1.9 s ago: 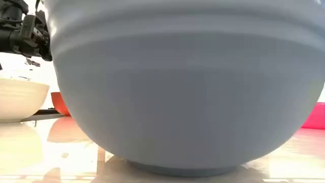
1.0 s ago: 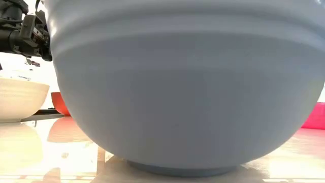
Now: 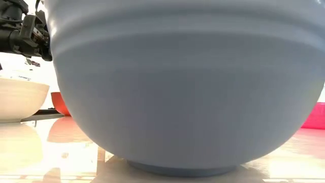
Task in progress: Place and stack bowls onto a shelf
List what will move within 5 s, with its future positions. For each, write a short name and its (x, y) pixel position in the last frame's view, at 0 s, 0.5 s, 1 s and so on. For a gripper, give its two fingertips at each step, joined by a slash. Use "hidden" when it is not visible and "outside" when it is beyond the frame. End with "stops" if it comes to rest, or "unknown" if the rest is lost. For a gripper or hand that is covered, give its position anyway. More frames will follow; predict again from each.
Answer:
black robot gripper: (84, 56)/(74, 58) (95, 60)/(86, 64) (104, 64)/(96, 69) outside outside outside outside outside outside outside outside

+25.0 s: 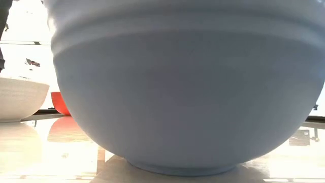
black robot gripper: outside outside outside outside outside outside outside outside (79, 71)/(89, 71) (71, 70)/(81, 71) (44, 62)/(54, 67)

